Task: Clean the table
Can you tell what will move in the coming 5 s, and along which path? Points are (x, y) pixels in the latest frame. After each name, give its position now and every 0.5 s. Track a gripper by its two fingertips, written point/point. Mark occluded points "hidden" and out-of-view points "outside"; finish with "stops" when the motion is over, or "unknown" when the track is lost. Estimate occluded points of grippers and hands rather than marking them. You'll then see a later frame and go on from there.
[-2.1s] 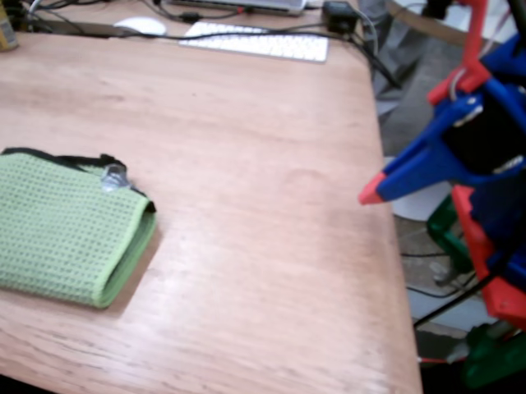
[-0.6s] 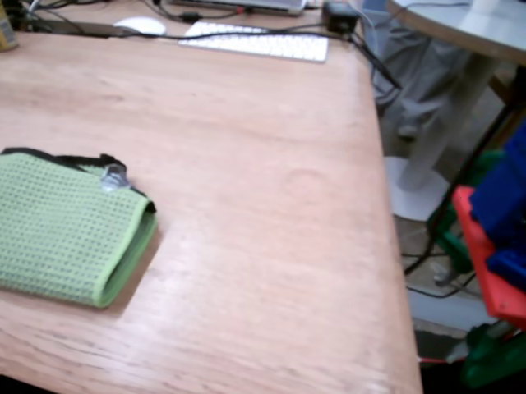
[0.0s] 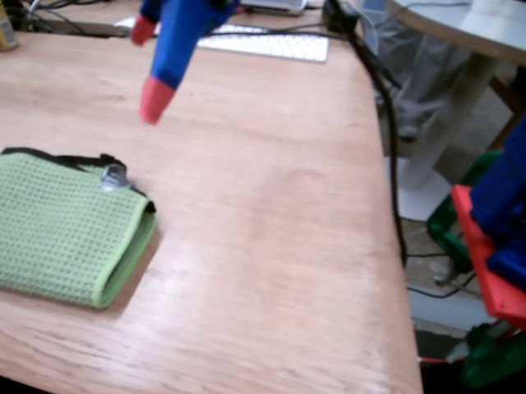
green cloth with black trim: (66, 224) (66, 224) (66, 224) (57, 195) (151, 218) (255, 238) (290, 184) (317, 127) (334, 66) (249, 163) (165, 260)
blue gripper with red fingertips: (149, 122)/(137, 43) (105, 178)/(114, 99) (61, 233)/(92, 155) (58, 195)/(71, 172) (156, 203)/(164, 189) (259, 216)/(268, 198) (295, 173)/(302, 161) (326, 123)/(331, 116) (348, 61)/(352, 56) (261, 151)/(263, 141) (173, 241)/(174, 225)

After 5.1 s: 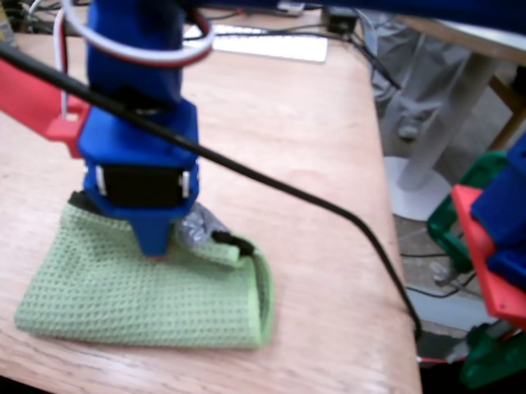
green cloth with black trim: (148, 279) (217, 204) (285, 128) (291, 100) (203, 143) (115, 186) (92, 180) (167, 100) (275, 69) (343, 106) (339, 226)
blue gripper with red fingertips: (155, 259)/(156, 242) (223, 190)/(225, 178) (291, 122)/(294, 113) (296, 97)/(300, 90) (207, 137)/(212, 129) (118, 177)/(124, 167) (97, 173)/(104, 164) (181, 103)/(186, 96) (288, 71)/(292, 66) (351, 100)/(354, 93) (335, 207)/(339, 193)

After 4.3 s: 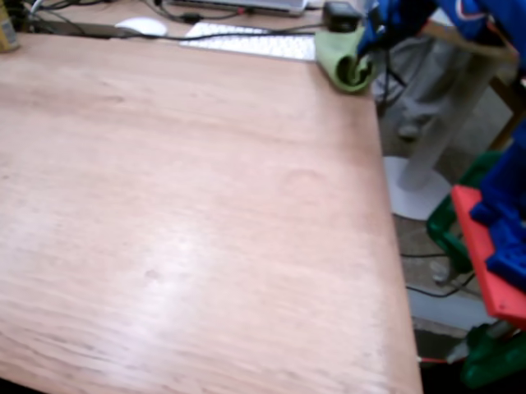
green cloth with black trim: (345, 57) (341, 178) (336, 298) (320, 310) (301, 296) (294, 289) (305, 294) (317, 299) stops
blue gripper with red fingertips: (357, 57)/(360, 53) (341, 165)/(345, 153) (326, 272)/(330, 253) (308, 281)/(311, 263) (289, 266)/(290, 249) (289, 245)/(289, 230) (316, 214)/(317, 203) (344, 184)/(345, 175) (348, 178)/(350, 171) stops

